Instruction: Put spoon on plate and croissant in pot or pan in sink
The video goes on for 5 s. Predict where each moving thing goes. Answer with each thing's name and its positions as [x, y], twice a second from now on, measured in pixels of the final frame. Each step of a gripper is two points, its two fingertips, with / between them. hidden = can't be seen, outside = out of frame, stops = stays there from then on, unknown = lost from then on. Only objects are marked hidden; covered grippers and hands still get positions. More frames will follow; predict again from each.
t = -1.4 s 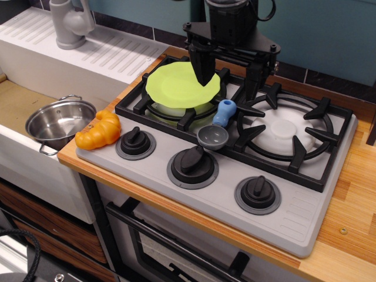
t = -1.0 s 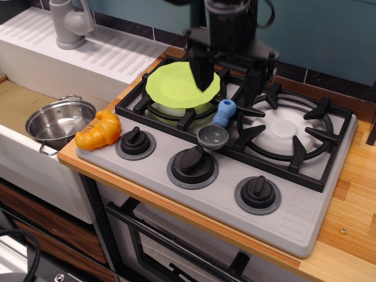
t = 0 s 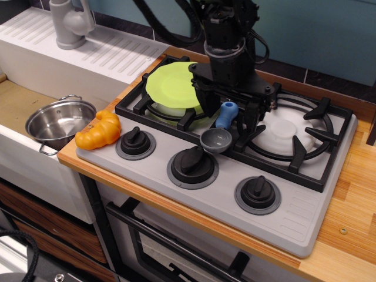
gray spoon with blue handle: [220, 127] [218, 126] [215, 124] [213, 106] [211, 78] [203, 70] [192, 76] [184, 81] stops
black robot gripper: [209, 116]/[250, 132] [208, 120]/[241, 132] [208, 124]/[231, 133] [207, 110]/[227, 117] [206, 82]/[226, 91] [199, 73]/[223, 82] [188, 74]/[217, 85] [180, 75]/[214, 87] [178, 67]/[213, 79] [172, 56]/[208, 69] [169, 56]/[205, 69]

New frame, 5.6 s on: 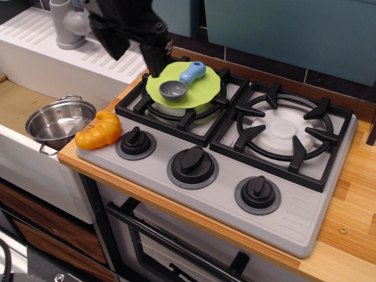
orange toy croissant: [99, 130] [99, 130] [99, 130] [99, 130] [99, 130] [98, 131] [93, 133] [94, 131] [91, 122] [80, 103] [72, 97]
black robot gripper: [116, 59]/[156, 77] [85, 72]/[126, 91] [83, 88]/[125, 107] [85, 99]/[123, 116] [85, 109]/[123, 123] [79, 121]/[118, 134] [74, 134]/[112, 146] [80, 132]/[114, 142] [81, 123]/[112, 132] [72, 104]/[103, 114] [64, 97]/[92, 107]

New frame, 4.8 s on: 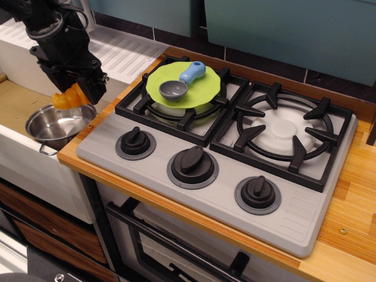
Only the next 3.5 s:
orange toy croissant: [73, 93] [72, 104] [70, 115] [69, 126] stops
black robot gripper: [66, 95]/[95, 104] [61, 101]/[88, 110] [56, 108]/[82, 117] [51, 117]/[77, 125] [48, 109]/[78, 118] [40, 89]/[75, 99] [37, 66]/[73, 75] [36, 57]/[73, 66]

